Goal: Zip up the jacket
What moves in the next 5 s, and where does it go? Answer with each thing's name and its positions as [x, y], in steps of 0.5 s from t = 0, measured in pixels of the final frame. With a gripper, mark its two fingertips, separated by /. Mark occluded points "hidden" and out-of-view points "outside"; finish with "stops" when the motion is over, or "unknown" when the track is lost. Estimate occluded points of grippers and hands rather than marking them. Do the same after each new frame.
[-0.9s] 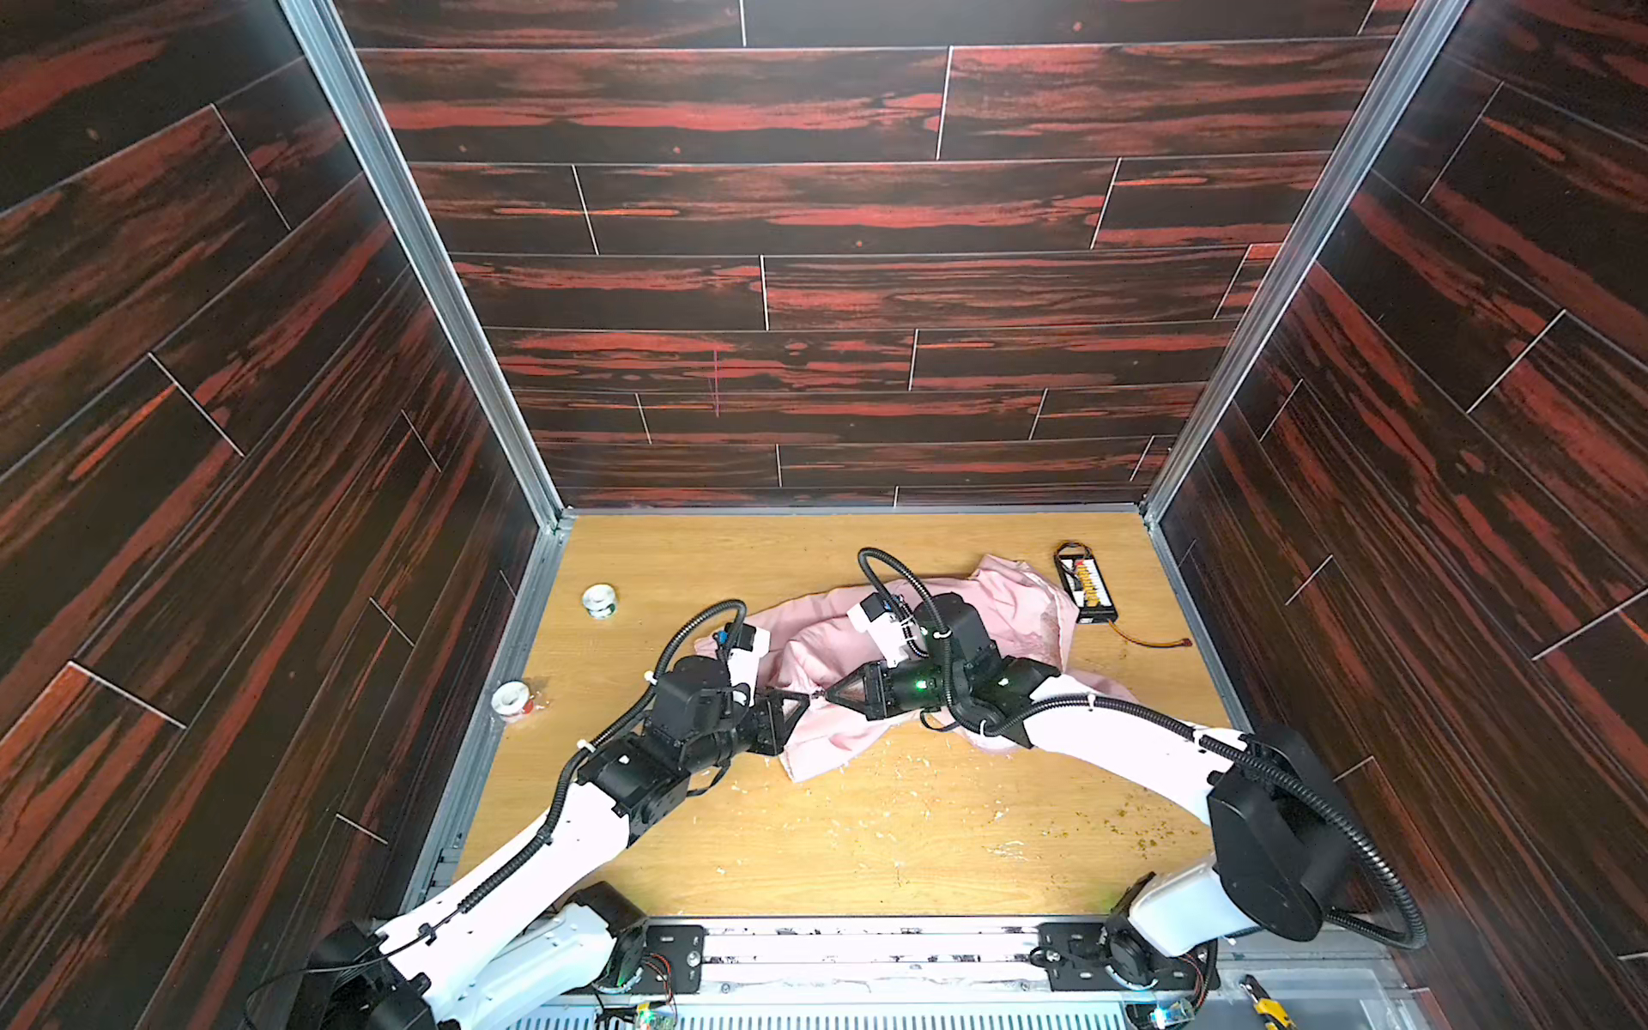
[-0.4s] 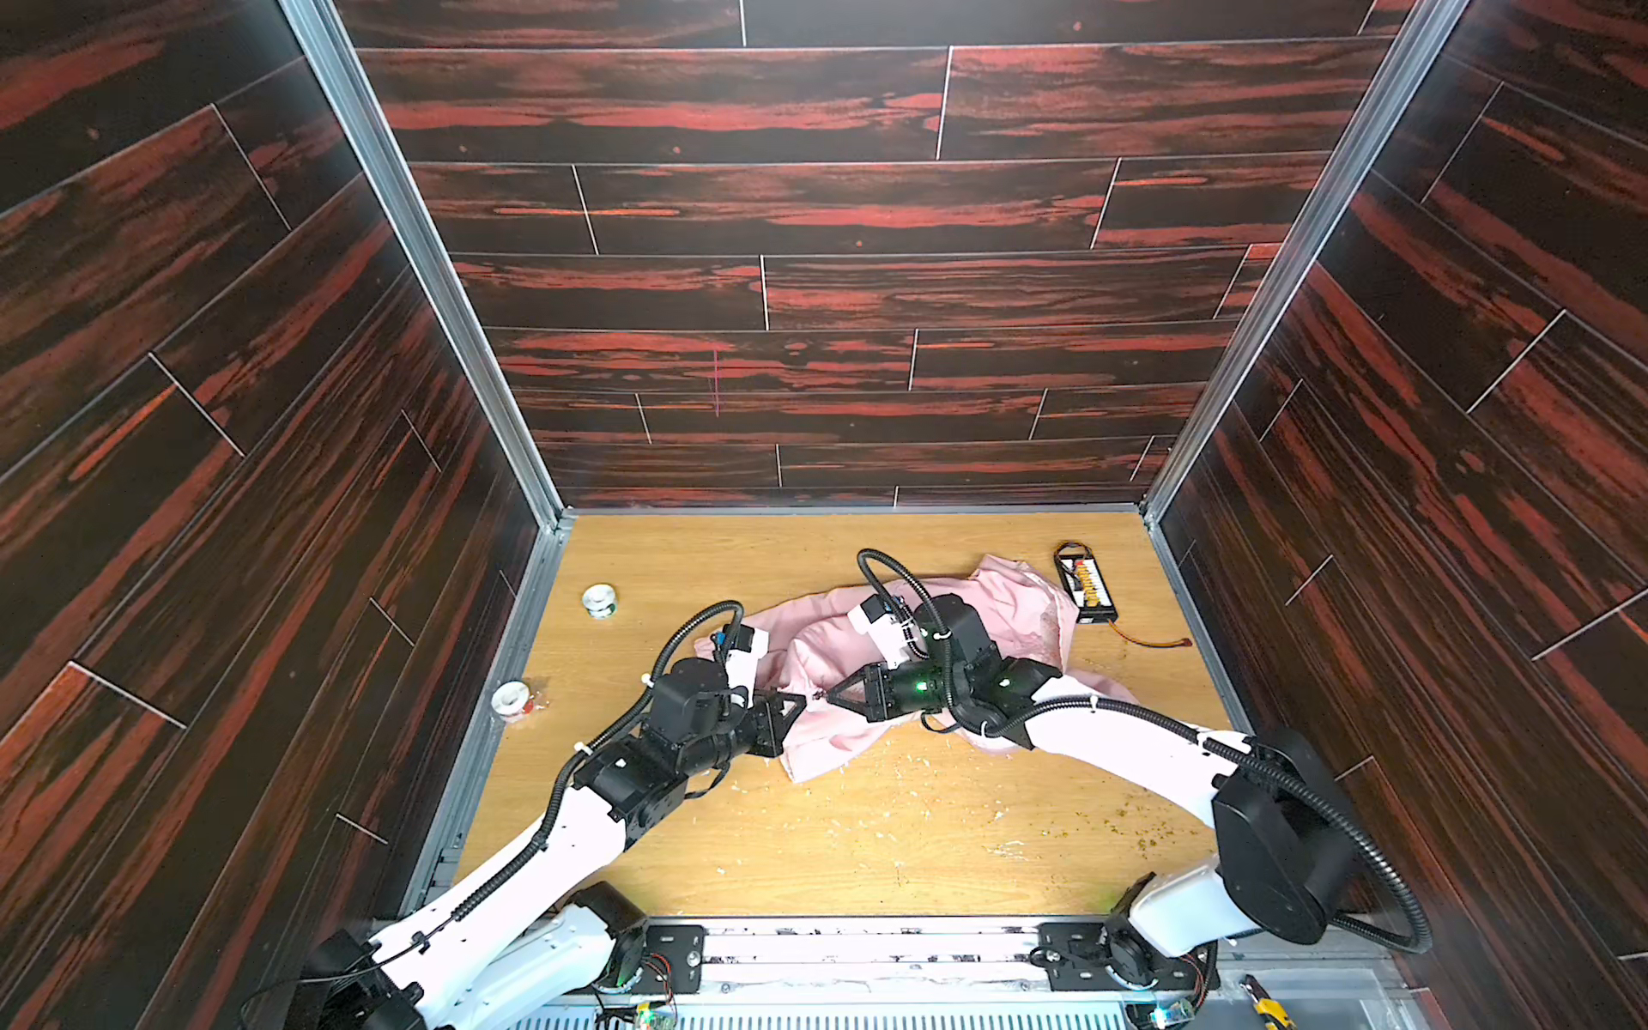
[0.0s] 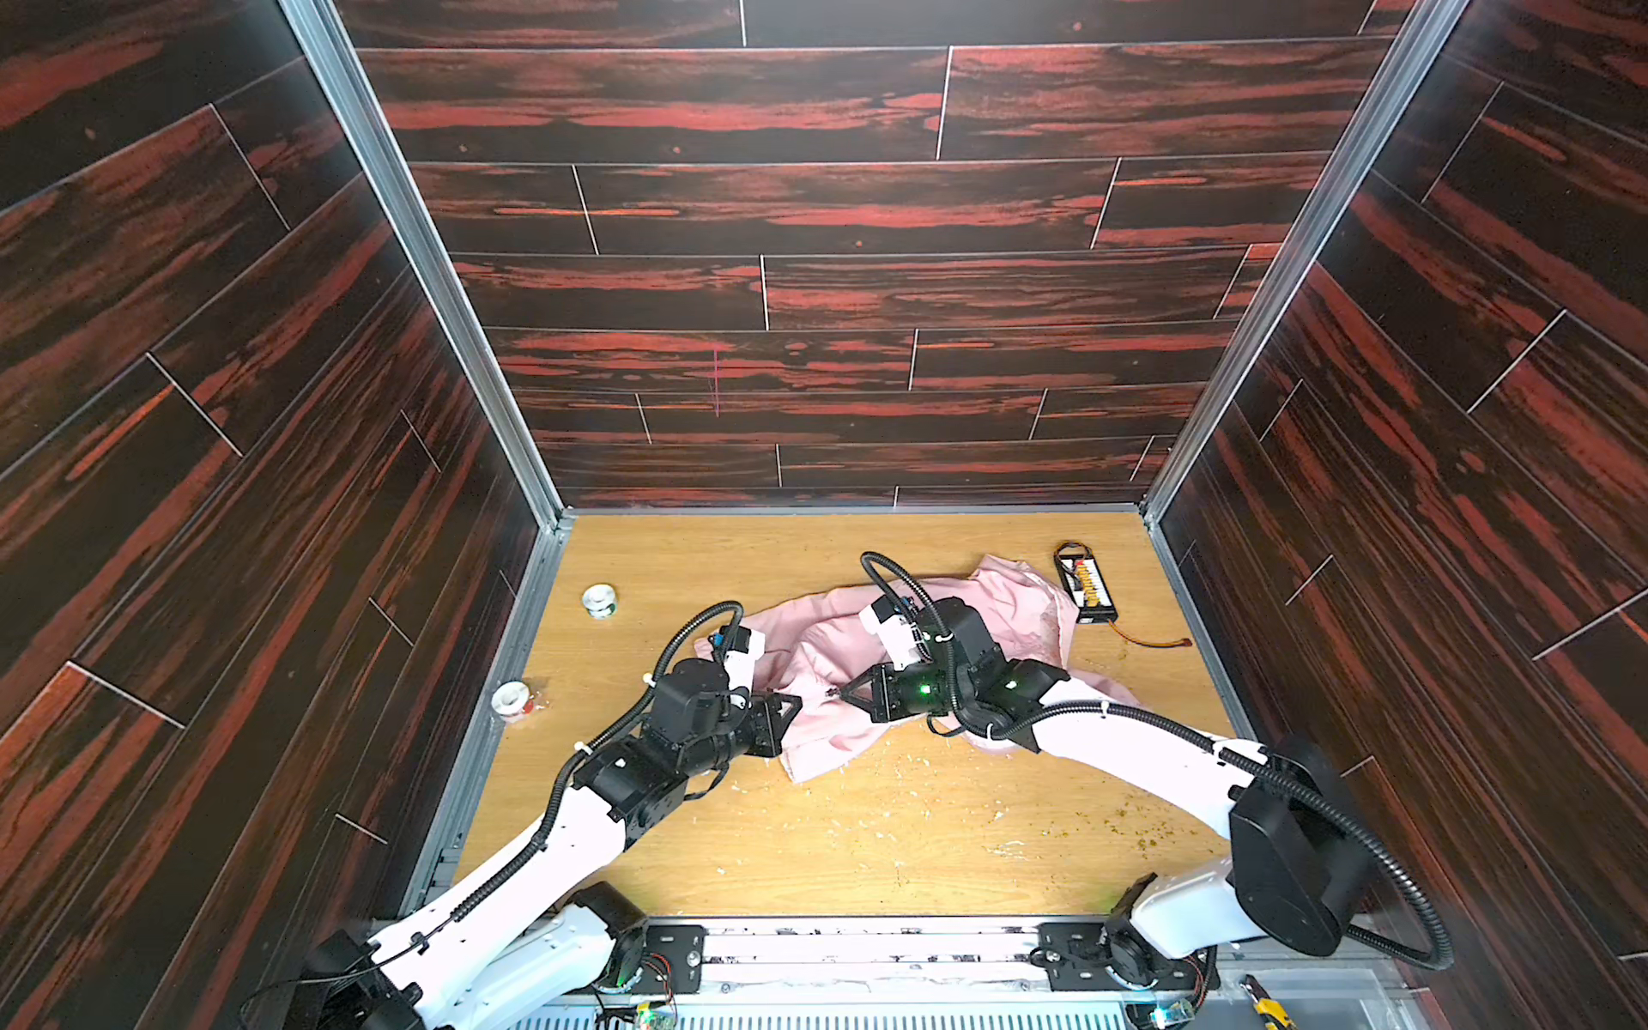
pink jacket: [922, 659] [919, 659] [914, 659] [907, 664] [892, 660] [869, 652] [870, 656] [877, 594] [870, 523] [839, 659] [839, 659]
robot's left gripper: [798, 702]/[799, 702] [779, 690]/[780, 690] [761, 673]/[763, 673] [724, 634]/[725, 634] [717, 597]/[718, 597] [698, 562]/[700, 562] [684, 555]/[686, 555] [687, 437]/[688, 436] [662, 490]/[663, 489] [595, 649]/[655, 612] [548, 562]/[616, 528]
robot's right gripper: [843, 692]/[843, 692] [865, 673]/[865, 673] [892, 654]/[893, 654] [935, 618]/[935, 618] [963, 600]/[964, 600] [1003, 587]/[1003, 587] [1044, 581]/[1045, 581] [1067, 467]/[1067, 467] [1062, 492]/[1062, 492] [1045, 613]/[1068, 628] [1139, 530]/[1182, 549]

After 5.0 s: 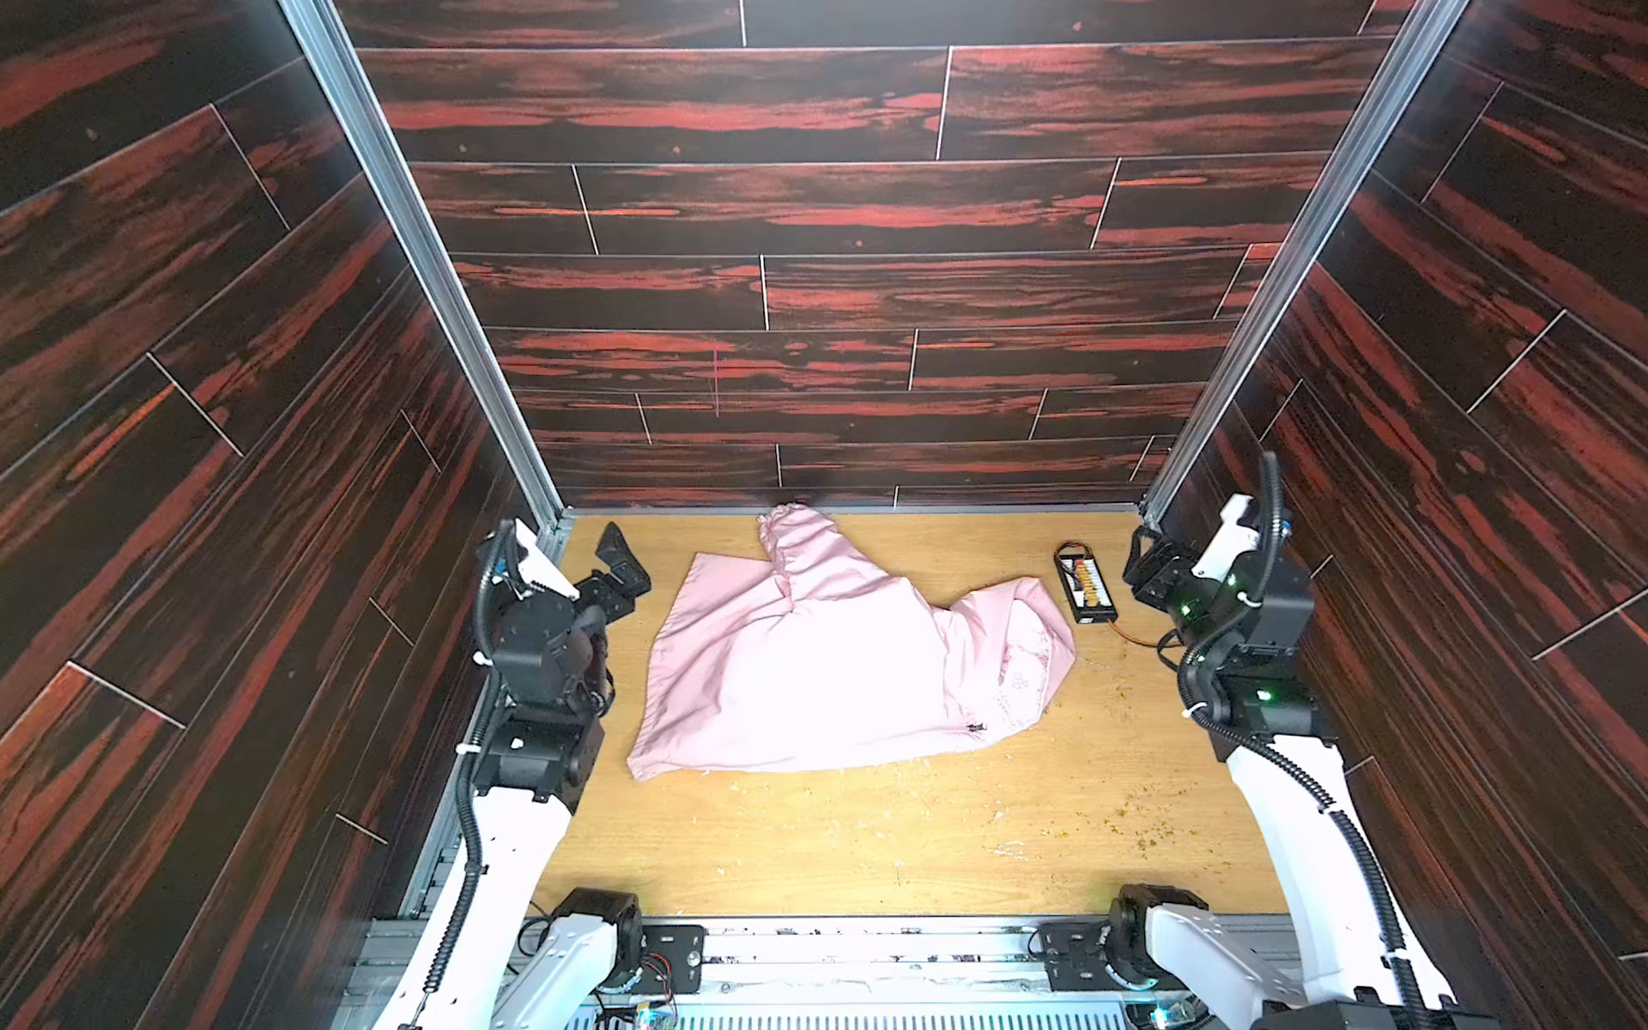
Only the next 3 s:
robot's left gripper: [548, 562]/[616, 528] [568, 653]/[633, 629] [581, 686]/[643, 665] [583, 658]/[644, 638] stops
robot's right gripper: [1139, 530]/[1182, 549] [1130, 629]/[1181, 655] [1093, 655]/[1146, 669] [1077, 630]/[1140, 642] stops

